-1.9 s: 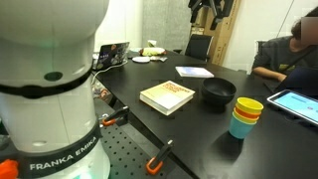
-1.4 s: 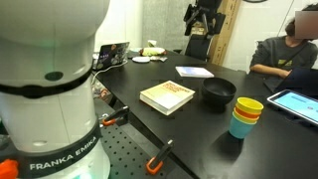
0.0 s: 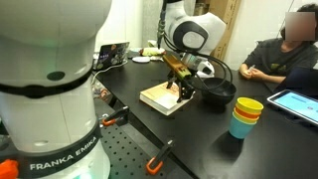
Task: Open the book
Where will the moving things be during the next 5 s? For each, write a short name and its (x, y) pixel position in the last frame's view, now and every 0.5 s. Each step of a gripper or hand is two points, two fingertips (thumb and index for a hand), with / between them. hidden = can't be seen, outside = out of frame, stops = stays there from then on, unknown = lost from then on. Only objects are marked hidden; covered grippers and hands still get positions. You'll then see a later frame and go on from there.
thick yellow and white book: (167, 97) (167, 97) (167, 97) (166, 97) (166, 96) (165, 91) (163, 88) (162, 90) (161, 93) stops
human hand on the left: (251, 73)/(250, 78) (255, 76)/(255, 80) (260, 78)/(260, 82) (262, 77)/(262, 82) stops
human hand on the right: (252, 70)/(250, 75) (255, 73)/(254, 78) (259, 75)/(260, 80) (261, 74)/(261, 79) (261, 74)/(262, 79) stops
gripper: (178, 102)/(168, 89) (177, 108)/(167, 96) (176, 105)/(166, 93) (178, 101)/(166, 90) (179, 91)/(164, 83) (170, 77)/(156, 70) (155, 70)/(143, 62) (152, 70)/(142, 60) (124, 71)/(114, 60) (131, 80)/(119, 71) (170, 85)/(157, 80)

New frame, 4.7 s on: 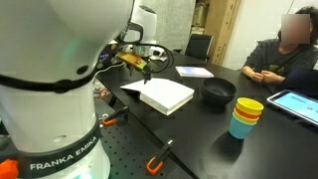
gripper: (144, 83)/(131, 76) (183, 88)/(168, 83) (189, 90)/(175, 85) (182, 85)/(169, 78) (185, 95)/(173, 86) (184, 99)/(172, 89) (181, 102)/(171, 91) (179, 102)/(170, 90) (178, 101)/(169, 89) (171, 92)/(160, 81) (164, 83)/(153, 74)

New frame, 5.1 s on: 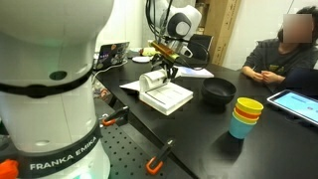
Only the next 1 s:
gripper: (164, 83)/(152, 73) (148, 79)/(139, 67) (134, 82)/(127, 69)

